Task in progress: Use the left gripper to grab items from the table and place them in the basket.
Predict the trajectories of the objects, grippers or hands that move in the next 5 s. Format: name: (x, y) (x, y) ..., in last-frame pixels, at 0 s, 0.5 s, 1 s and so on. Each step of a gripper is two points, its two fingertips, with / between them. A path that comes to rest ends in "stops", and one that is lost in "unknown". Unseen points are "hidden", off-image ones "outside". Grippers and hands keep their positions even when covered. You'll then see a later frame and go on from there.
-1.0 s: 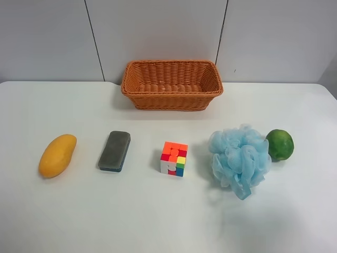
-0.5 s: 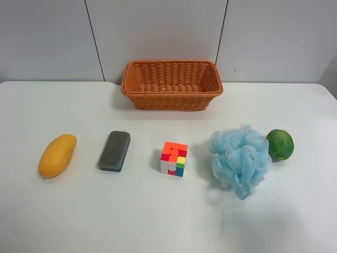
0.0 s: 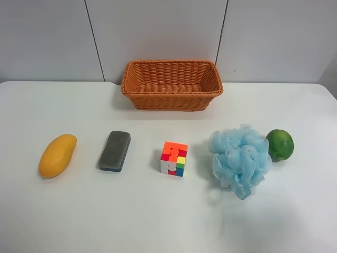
dark gray board eraser: (114, 151) (114, 151) (114, 151) (114, 151) (113, 150) (107, 150) (101, 152) (101, 152) (103, 154) (103, 149) (111, 84)
black gripper: outside outside outside (99, 142)/(137, 148) (102, 149)/(139, 155) (96, 145)/(133, 153) (89, 137)/(125, 147) (92, 142)/(126, 151) (97, 146)/(123, 153) (97, 140)/(120, 146) (105, 76)/(128, 81)

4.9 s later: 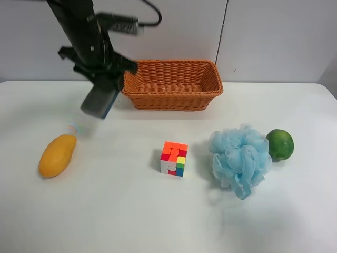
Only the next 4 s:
dark gray board eraser: (103, 94) (139, 55) (158, 72) (162, 83) (162, 87) stops
black gripper: (96, 85)/(120, 90) (133, 46)/(152, 52) (154, 71)/(170, 70) (154, 71)/(173, 73) (125, 58)/(154, 74) outside outside outside outside

